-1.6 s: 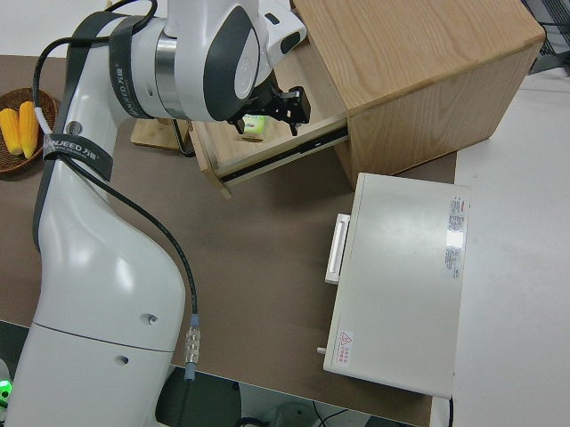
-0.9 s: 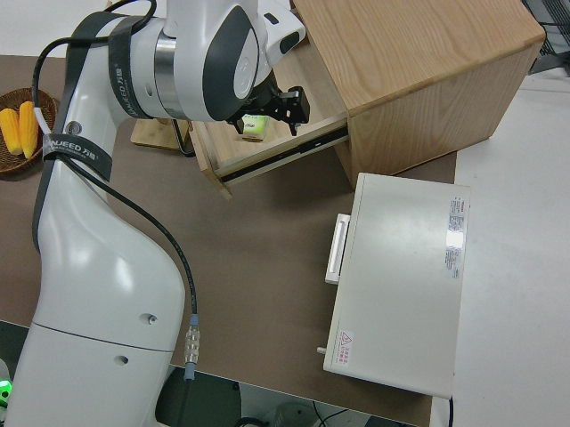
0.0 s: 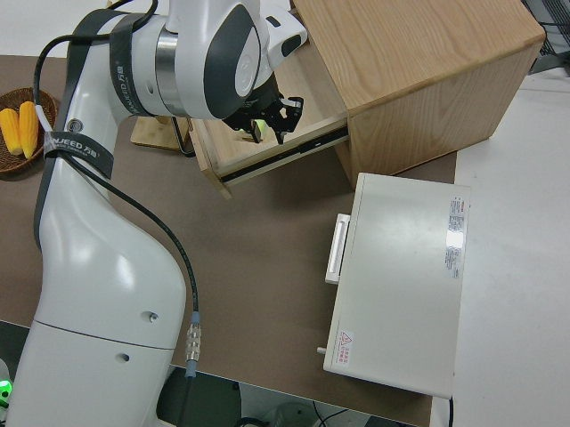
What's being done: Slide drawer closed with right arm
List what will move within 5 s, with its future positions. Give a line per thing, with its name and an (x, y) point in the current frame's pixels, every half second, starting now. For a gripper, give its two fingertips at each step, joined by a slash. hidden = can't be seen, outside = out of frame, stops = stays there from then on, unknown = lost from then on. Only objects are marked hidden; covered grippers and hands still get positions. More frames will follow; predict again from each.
wooden drawer with black handle: (260, 103) (260, 103) (260, 103) (260, 103) (260, 103) (260, 103) (260, 103) (260, 103) (260, 103) (267, 100) (288, 92)
small green carton: (254, 120) (254, 120) (254, 120) (254, 120) (254, 120) (254, 120) (254, 120) (254, 120) (254, 120) (261, 117) (281, 109)
black robot gripper: (257, 142)/(281, 143) (235, 139)/(251, 139) (213, 135)/(222, 135) (183, 134)/(188, 133) (138, 138)/(143, 134) (118, 142)/(124, 137) (130, 144)/(136, 139) (145, 141)/(151, 137) (160, 139)/(165, 136) (176, 136)/(181, 132) (196, 129)/(202, 125)

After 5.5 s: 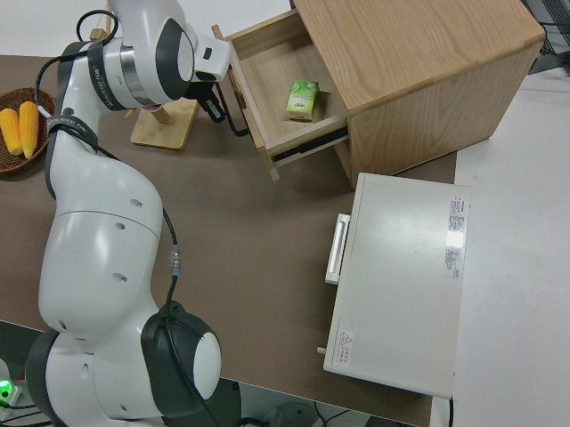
wooden drawer with black handle: (310, 84) (331, 75) (350, 68) (364, 62) (376, 57) (383, 54) stops
small green carton: (303, 101) (324, 93) hidden hidden hidden hidden hidden hidden hidden hidden hidden
black robot gripper: (217, 123)/(224, 118) (239, 114)/(246, 109) (259, 109)/(266, 104) (277, 106)/(283, 102) (291, 105)/(297, 101) (302, 104)/(308, 99) (296, 106)/(302, 102) (271, 115)/(276, 112) (246, 124)/(251, 123) (239, 133)/(244, 133) (254, 143)/(259, 143)

